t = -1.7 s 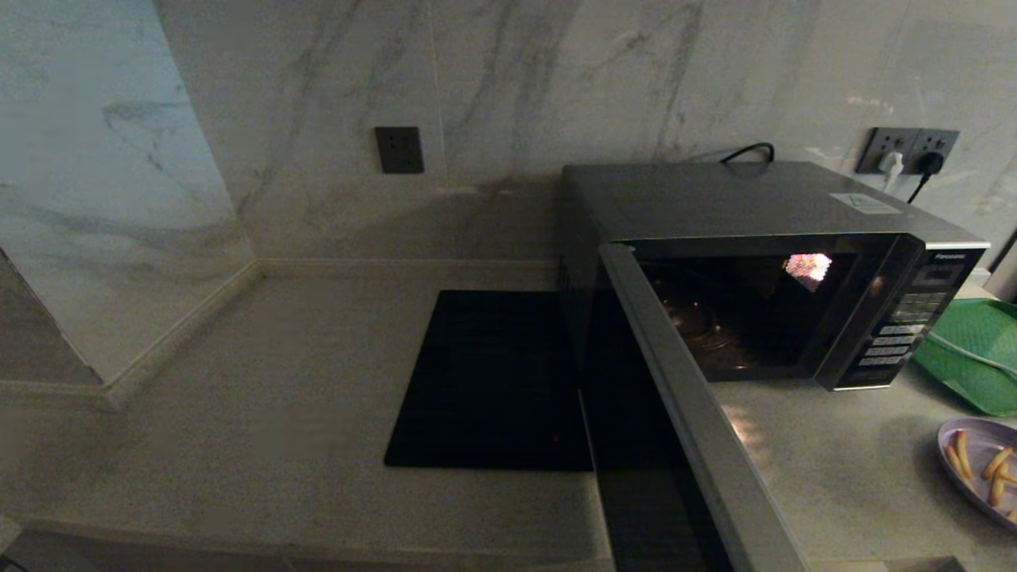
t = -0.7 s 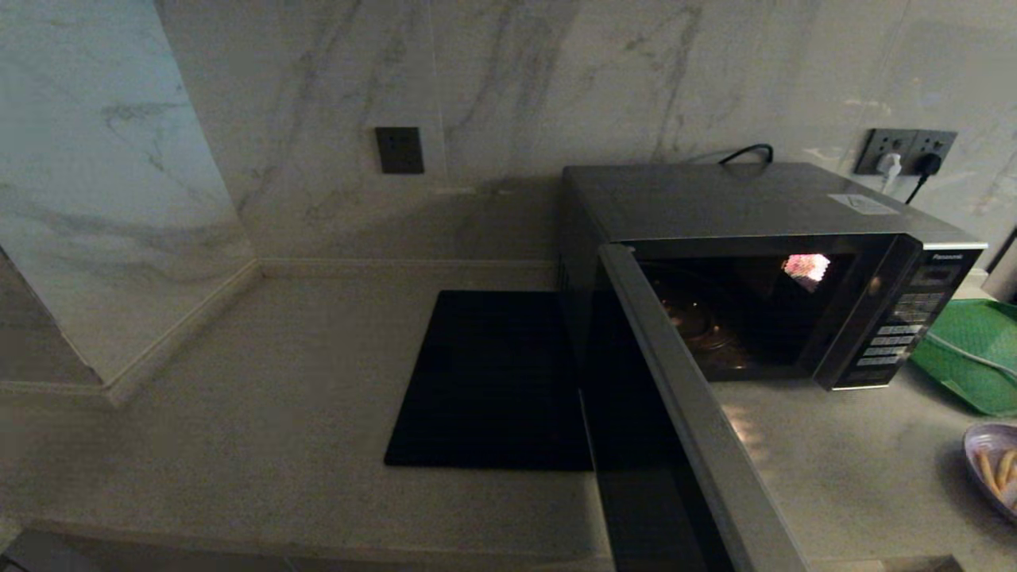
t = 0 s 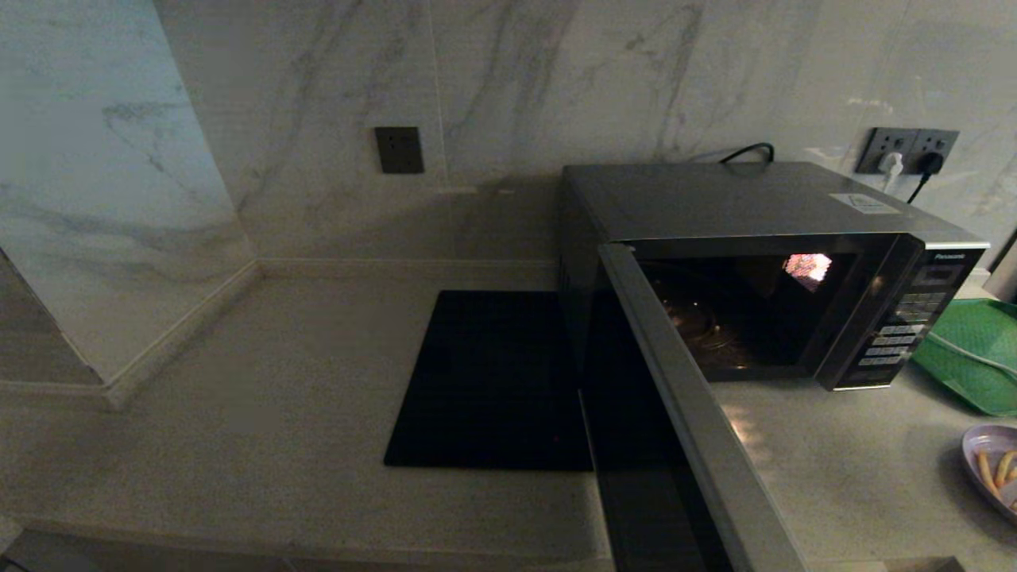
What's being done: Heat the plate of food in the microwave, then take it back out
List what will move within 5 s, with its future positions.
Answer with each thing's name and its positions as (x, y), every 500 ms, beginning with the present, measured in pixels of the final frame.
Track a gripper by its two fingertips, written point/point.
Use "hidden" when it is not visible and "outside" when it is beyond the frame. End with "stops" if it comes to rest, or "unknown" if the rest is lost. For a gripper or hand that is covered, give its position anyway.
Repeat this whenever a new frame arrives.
purple plate of fries: (1015, 477) (1014, 477) (1003, 471) (993, 464) (980, 457) (948, 442) (892, 424) (814, 388) (755, 350) (733, 324) (733, 318)
robot's right gripper: outside outside outside outside outside outside (993, 449)/(995, 450) (898, 407)/(900, 408) (828, 359)/(830, 360) (803, 342)/(805, 344) (802, 341)/(803, 343)

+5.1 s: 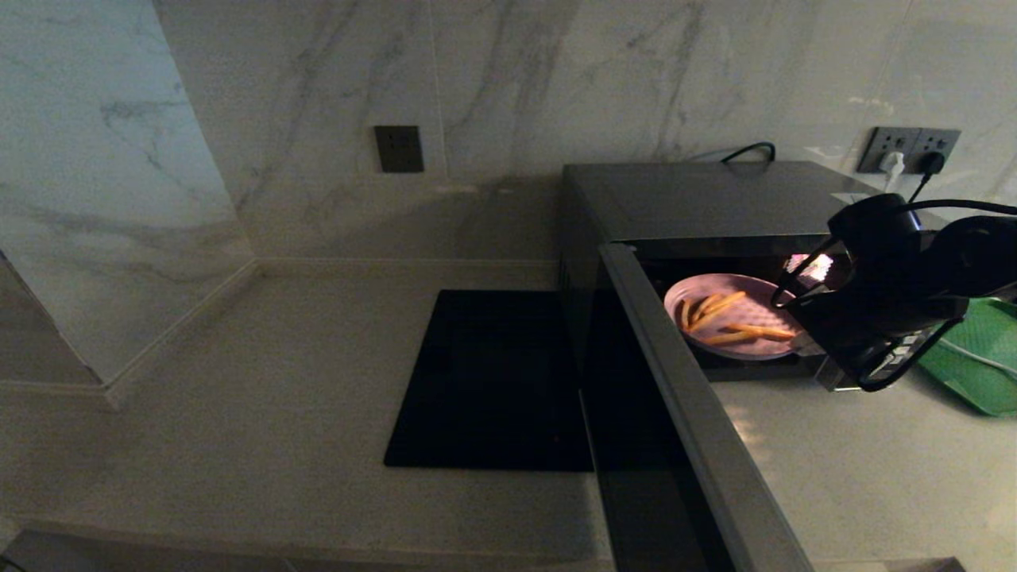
purple plate of fries: (733, 316) (720, 312) (701, 315) (695, 321) (692, 319) (693, 324) stops
robot's right gripper: (800, 344)/(801, 346) (780, 340)/(781, 342) (760, 344)/(761, 345) (752, 348)/(754, 349) (747, 353)/(748, 354) (742, 349)/(751, 361) (736, 329)/(766, 366) (761, 308)/(800, 356) (821, 339)/(862, 377) (967, 341)/(969, 343) outside

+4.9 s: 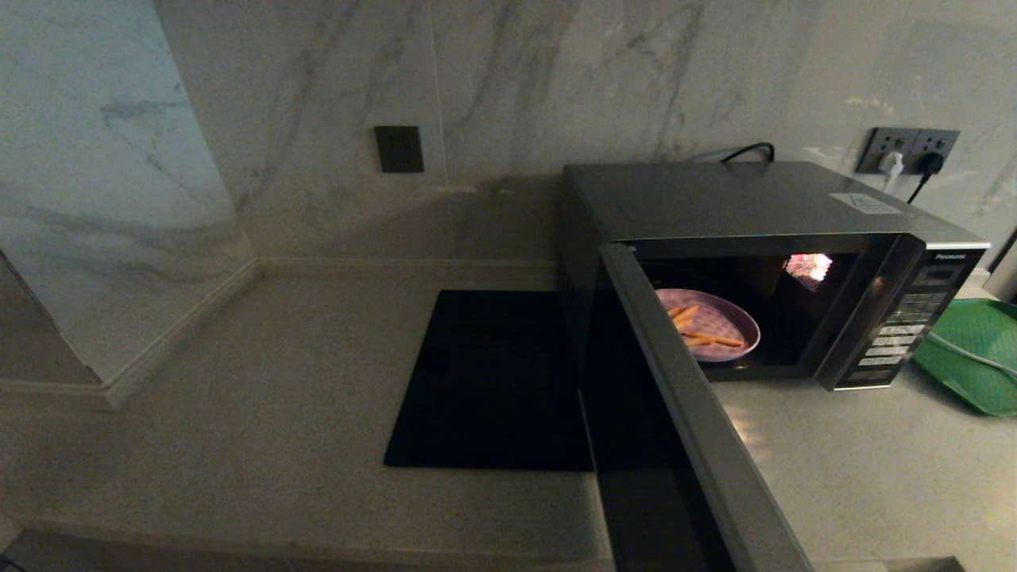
black glass microwave door: (671, 442) (671, 442) (671, 442) (671, 442) (671, 442) (671, 442) (671, 442) (671, 442) (672, 442) (692, 441) (736, 435)
robot's right gripper: outside outside outside (845, 314)/(848, 315) (790, 352)/(794, 352) (722, 405)/(726, 404) (700, 425)/(704, 425) (688, 455)/(691, 454) (688, 483)/(692, 482) (705, 456)/(708, 455) (772, 411)/(775, 411)

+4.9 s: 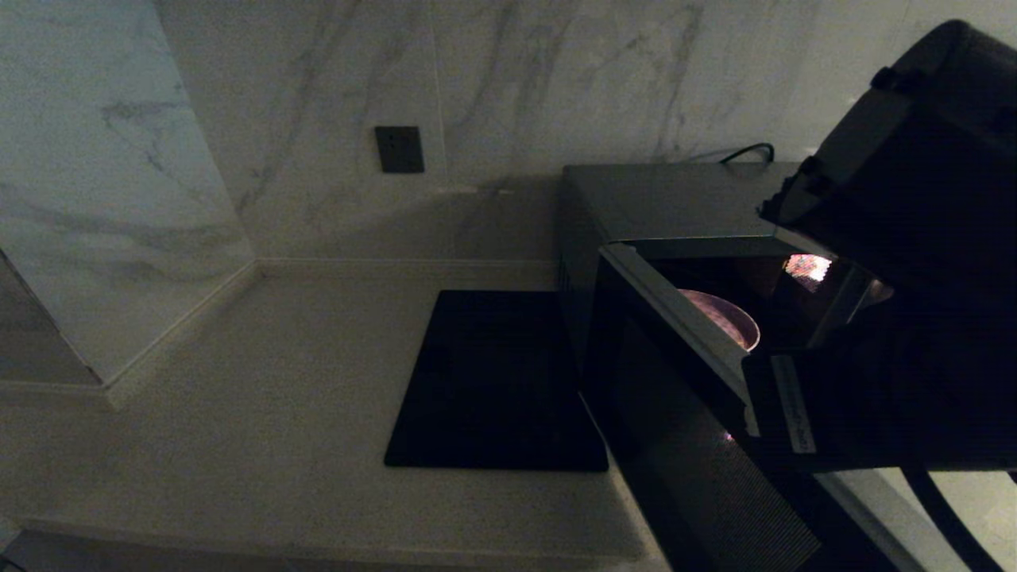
black glass microwave door: (731, 437) (769, 425) (786, 391) (768, 347) (752, 327) (747, 321) stops
robot's right gripper: (762, 414)/(766, 414) (812, 402)/(816, 403) (844, 356)/(847, 356) (867, 335)/(869, 336) (853, 287)/(855, 287) (850, 279)/(853, 280) (846, 268)/(849, 269) (867, 279)/(869, 280) (971, 311)/(974, 312) outside outside

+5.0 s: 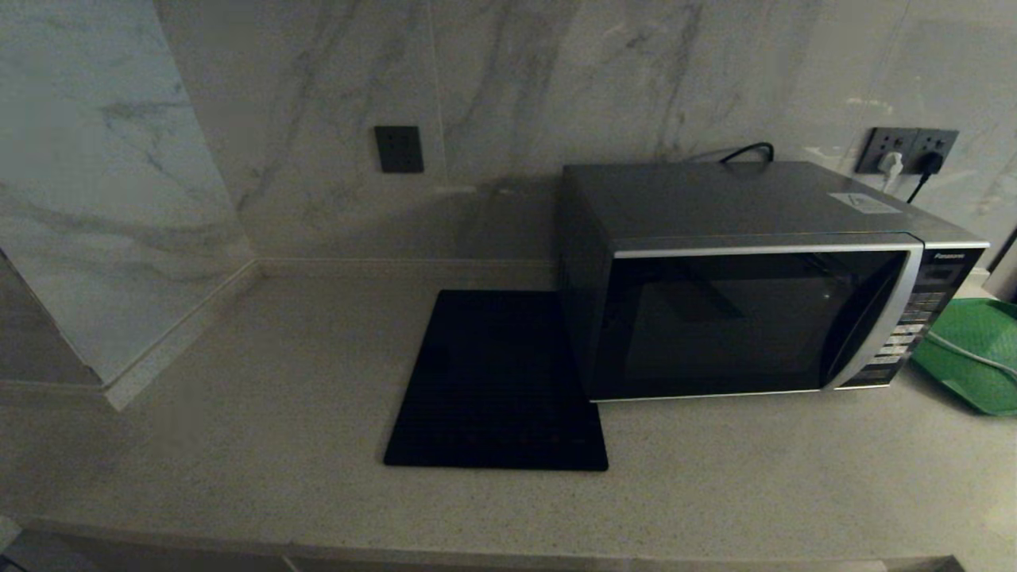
robot's right gripper: outside outside (936, 420)/(937, 422) (911, 402)/(911, 403) (903, 391)/(904, 392) (891, 383)/(891, 385) (889, 380)/(889, 381) (883, 380)/(883, 381) (878, 377)/(879, 378) (870, 373)/(871, 374) (857, 367)/(857, 368)

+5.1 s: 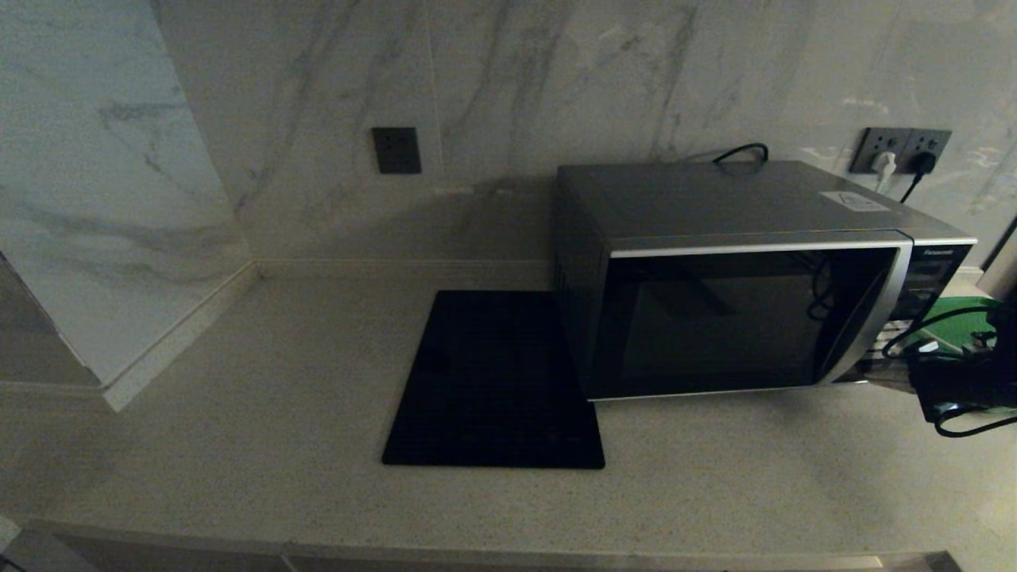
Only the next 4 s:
robot's right gripper: (856, 366)/(857, 368) (859, 356)/(859, 357) (859, 351)/(859, 353) (915, 382)/(916, 383) outside outside outside outside outside

